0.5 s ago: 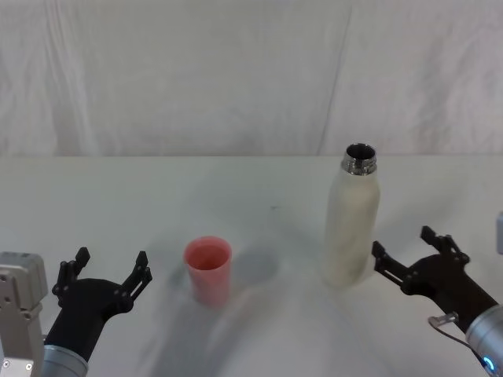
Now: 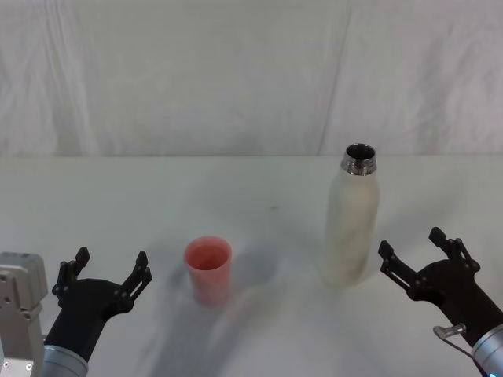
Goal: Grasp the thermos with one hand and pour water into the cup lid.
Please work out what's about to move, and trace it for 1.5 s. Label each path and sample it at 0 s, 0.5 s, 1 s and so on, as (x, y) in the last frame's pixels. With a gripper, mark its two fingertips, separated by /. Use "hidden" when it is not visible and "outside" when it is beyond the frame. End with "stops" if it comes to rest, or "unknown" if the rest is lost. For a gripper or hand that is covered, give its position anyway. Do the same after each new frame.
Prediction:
robot's right gripper: (383, 232)/(432, 221) (367, 247)/(415, 229) (369, 256)/(417, 237) (368, 256)/(417, 237)

